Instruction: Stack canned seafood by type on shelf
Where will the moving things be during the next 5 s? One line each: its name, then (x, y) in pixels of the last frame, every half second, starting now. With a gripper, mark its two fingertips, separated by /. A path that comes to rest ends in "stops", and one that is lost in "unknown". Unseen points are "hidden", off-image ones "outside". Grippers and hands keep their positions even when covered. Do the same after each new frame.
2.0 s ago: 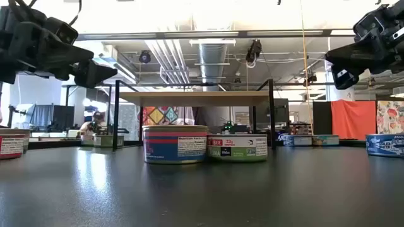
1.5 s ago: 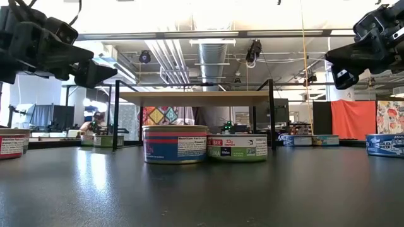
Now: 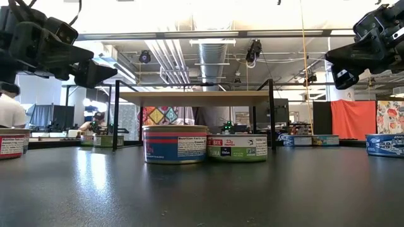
green Bumble Bee tuna can: (237, 148) (237, 148) (237, 148) (237, 148) (237, 148) (238, 148) (290, 150) stops
left gripper: (94, 55)/(117, 72) (94, 55)/(117, 72) (94, 55)/(117, 72) (94, 55)/(117, 72) (96, 55)/(119, 73) (107, 55)/(119, 78) (107, 56)/(120, 79) outside outside outside (222, 77)/(223, 67)
right gripper: (325, 56)/(338, 88) (324, 52)/(336, 85) (323, 26)/(331, 67) (294, 75)/(316, 98) (241, 120)/(244, 122) (233, 132)/(237, 132) (278, 98)/(273, 101) (288, 92)/(284, 80) (298, 85)/(295, 59) (307, 79)/(306, 38) (364, 105)/(329, 102)

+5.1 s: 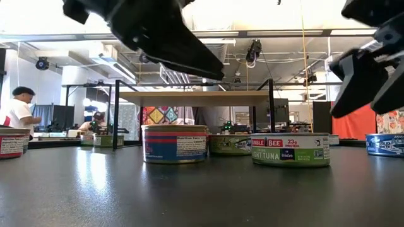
green Bumble Bee tuna can: (290, 150) (289, 150) (287, 150) (285, 151) (285, 151) (285, 151) (285, 151) (289, 150) (284, 134) (277, 114) (252, 47)
blue and pink salmon can: (174, 144) (171, 144) (167, 144) (164, 144) (157, 144) (151, 144) (144, 144) stops
left gripper: (222, 77)/(223, 67) (225, 103)/(227, 95) (228, 130)/(231, 124) (231, 156)/(235, 152) (235, 159)/(239, 155) (240, 162)/(243, 159) (244, 165)/(247, 162) (261, 154)/(264, 151) (253, 126)/(257, 122) (239, 93)/(243, 89) (194, 15)/(190, 44)
right gripper: (375, 110)/(333, 115) (359, 115)/(327, 117) (344, 121)/(320, 119) (328, 127)/(314, 120) (341, 137)/(320, 127) (354, 148)/(326, 133) (367, 158)/(332, 139) (316, 162)/(302, 140) (300, 145)/(291, 127) (292, 122)/(285, 110) (253, 49)/(263, 50)

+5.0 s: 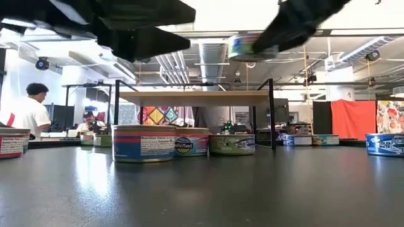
green Bumble Bee tuna can: (252, 47) (240, 72) (236, 89) (236, 92) stops
left gripper: (194, 15)/(190, 44) (156, 8)/(156, 38) (175, 7)/(166, 26) (201, 32)/(196, 39) (221, 60)/(223, 57) (227, 71)/(229, 69) (234, 83)/(235, 81) (235, 86)/(236, 84) (236, 81)/(238, 80) (236, 69)/(238, 68) (222, 46)/(224, 44)
right gripper: (253, 49)/(263, 50) (238, 73)/(251, 72) (234, 89)/(248, 87) (234, 92)/(248, 90) (234, 93)/(249, 91) (235, 93)/(249, 91) (235, 93)/(249, 91) (240, 91)/(254, 90) (245, 81)/(255, 81) (248, 67)/(255, 68) (254, 60)/(257, 61)

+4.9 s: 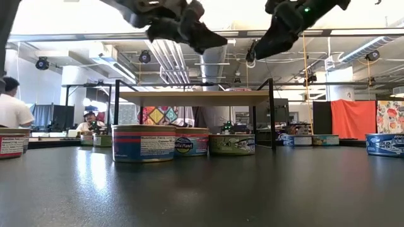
left gripper: (225, 43)/(227, 41) (208, 57)/(210, 55) (162, 40)/(164, 37) (118, 54)/(121, 51) (107, 49)/(110, 46) (108, 55)/(111, 53) (103, 78)/(105, 76) (103, 105)/(105, 103) (101, 123)/(104, 122) (98, 133)/(101, 132) (95, 135)/(98, 134)
right gripper: (255, 57)/(258, 58) (248, 73)/(251, 73) (244, 73)/(247, 74) (253, 62)/(257, 65) (254, 26)/(258, 29) (248, 10)/(252, 14) (239, 18)/(244, 22) (238, 30)/(243, 34) (258, 61)/(262, 63) (265, 65)/(270, 68) (270, 66)/(275, 69)

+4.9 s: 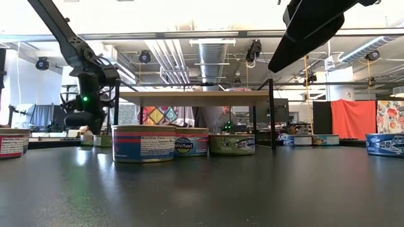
blue and pink salmon can: (144, 144) (144, 144) (144, 144) (144, 144) (144, 144) (144, 144) (144, 144) (158, 144) (183, 145) (188, 145) (188, 145)
green Bumble Bee tuna can: (92, 141) (88, 141) (74, 142) (75, 143) (88, 145) (93, 146) (93, 147) (97, 148) (79, 161) (44, 177) (44, 177)
olive green tuna can: (109, 141) (104, 142) (101, 143) (110, 143) (117, 143) hidden hidden hidden (132, 143) stops
left gripper: (96, 135)/(99, 134) (92, 135)/(95, 134) (77, 134)/(81, 134) (75, 134)/(80, 134) (88, 134)/(93, 134) (75, 96)/(80, 94) (69, 79)/(74, 76) (89, 120)/(95, 119) (87, 134)/(95, 132) outside outside
right gripper: (269, 67)/(274, 71) (272, 60)/(278, 64) outside outside outside outside outside outside outside outside (266, 50)/(271, 55)

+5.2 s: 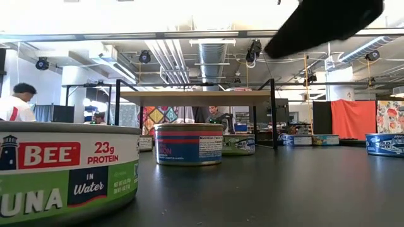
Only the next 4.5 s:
green Bumble Bee tuna can: (44, 177) (44, 177) (42, 179) (39, 182) (49, 185) (58, 185) (54, 183) (53, 183) (69, 84) (78, 106)
left gripper: outside outside outside outside (0, 218)/(76, 167) (12, 219)/(87, 167) (31, 220)/(91, 167) (34, 221)/(92, 167) outside outside
right gripper: (266, 50)/(271, 55) (206, 164)/(208, 148) (181, 180)/(185, 154) (157, 195)/(162, 160) (156, 205)/(161, 164) (137, 207)/(158, 164) (82, 211)/(132, 165) (72, 211)/(126, 165) (98, 85)/(164, 109) (174, 38)/(184, 46)

